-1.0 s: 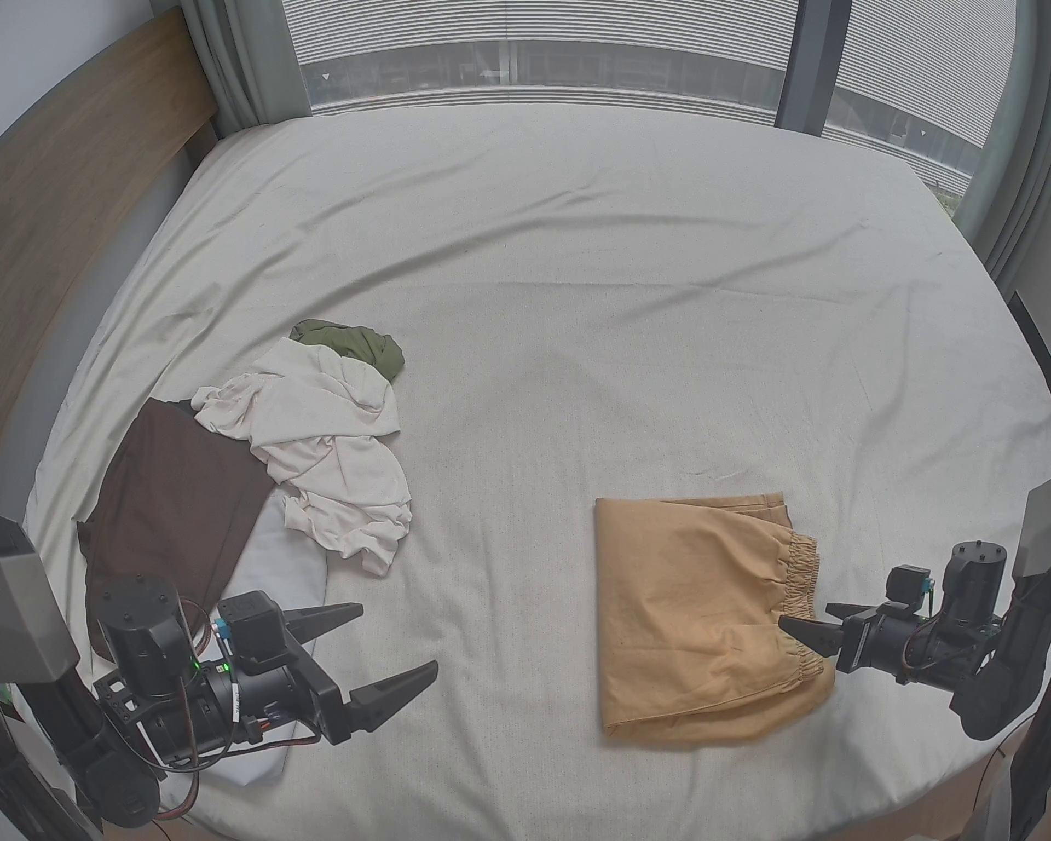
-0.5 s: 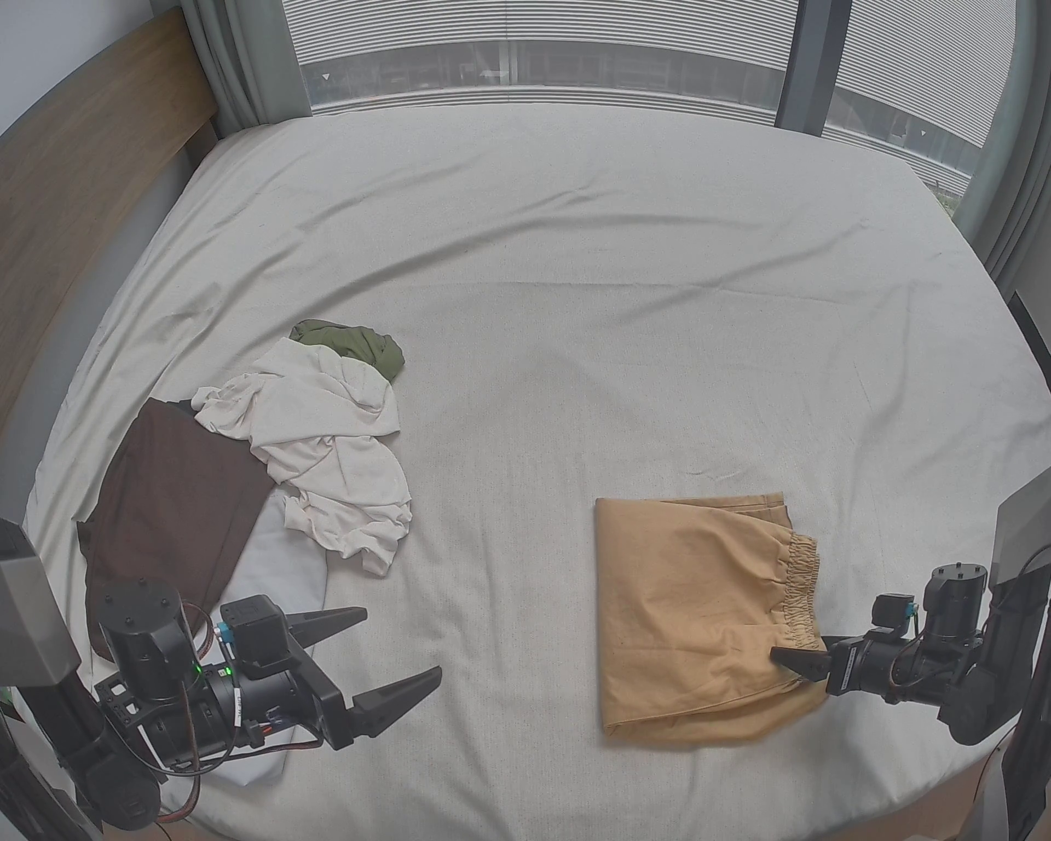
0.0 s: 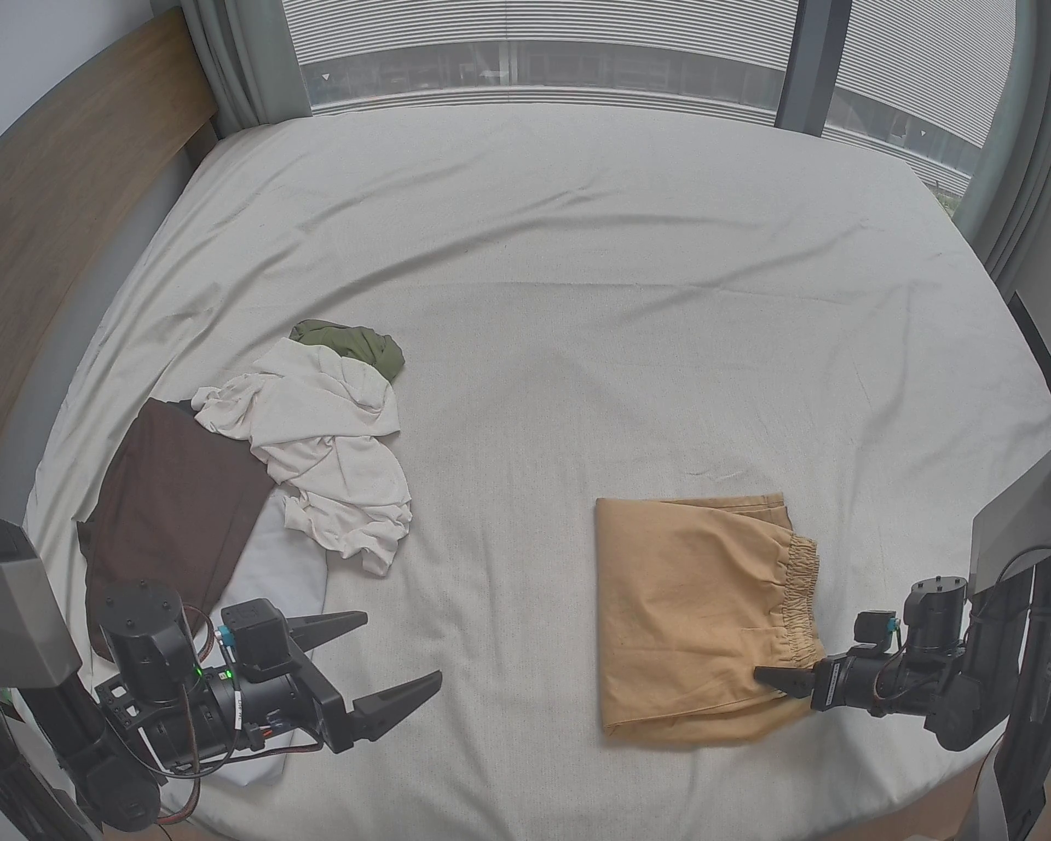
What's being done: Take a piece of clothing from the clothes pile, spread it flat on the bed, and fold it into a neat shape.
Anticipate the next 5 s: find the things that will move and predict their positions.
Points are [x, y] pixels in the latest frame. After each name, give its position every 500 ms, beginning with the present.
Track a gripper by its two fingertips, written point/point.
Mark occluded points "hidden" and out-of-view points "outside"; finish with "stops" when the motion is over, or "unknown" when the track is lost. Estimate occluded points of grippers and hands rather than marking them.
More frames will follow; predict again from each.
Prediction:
folded tan shorts: [704, 619] [704, 619] [698, 614] [693, 602] [687, 574] [680, 538] [659, 489] [626, 420] [596, 342] [570, 297] [556, 306]
robot's right gripper: [757, 669]/[804, 659] [757, 661]/[786, 655] [758, 648]/[768, 646] [752, 596]/[760, 594] [736, 535]/[744, 532] [728, 491]/[736, 489] [698, 424]/[706, 425] [669, 343]/[677, 346] [639, 268]/[648, 274] [606, 237]/[615, 242] [587, 251]/[596, 255]

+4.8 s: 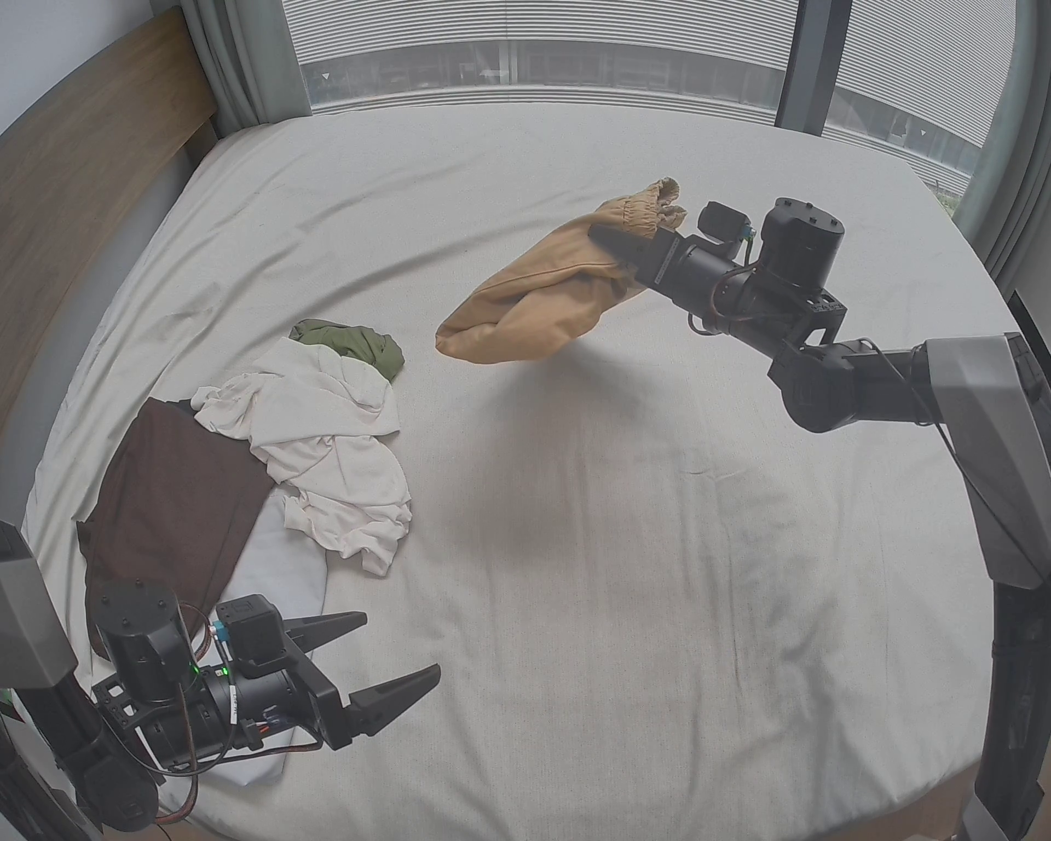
folded tan shorts: [555, 279] [558, 347] [568, 381] [578, 392] [586, 401] stops
robot's left gripper: [365, 617]/[435, 670] [365, 619]/[436, 671] [366, 619]/[436, 672] [366, 618]/[436, 670] [367, 619]/[437, 668] [368, 613]/[438, 666] [404, 595]/[481, 691] [254, 527]/[328, 611] [132, 632]/[201, 700] [67, 690]/[142, 747] [53, 705]/[129, 752]
robot's right gripper: [593, 219]/[602, 224] [599, 314]/[608, 318] [611, 386]/[621, 388] [631, 415]/[642, 417] [632, 417]/[690, 430] [696, 406]/[756, 418] [773, 387]/[823, 399] [924, 396]/[945, 395] outside [997, 692]/[1044, 643] [982, 708]/[1038, 665]

